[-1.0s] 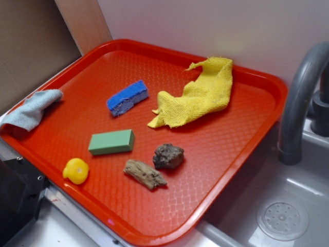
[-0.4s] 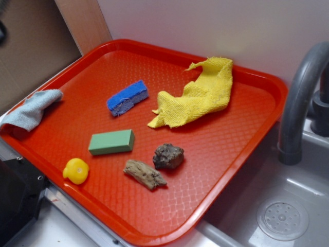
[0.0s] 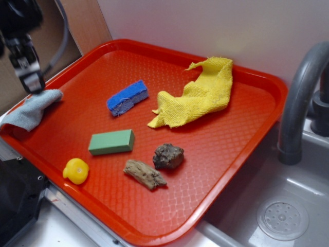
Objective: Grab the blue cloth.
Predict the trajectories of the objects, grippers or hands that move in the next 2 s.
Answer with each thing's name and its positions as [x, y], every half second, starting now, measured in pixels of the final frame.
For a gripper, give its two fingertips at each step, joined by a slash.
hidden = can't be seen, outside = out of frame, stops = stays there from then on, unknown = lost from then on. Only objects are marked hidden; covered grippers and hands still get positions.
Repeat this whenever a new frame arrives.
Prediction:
light blue cloth: [31, 110] [30, 111] [30, 110] [32, 95] [38, 72]
robot's right gripper: [35, 60]/[42, 78] [36, 104]/[45, 128] [22, 109]/[31, 134] [26, 118]/[32, 130] [44, 78]/[50, 83]

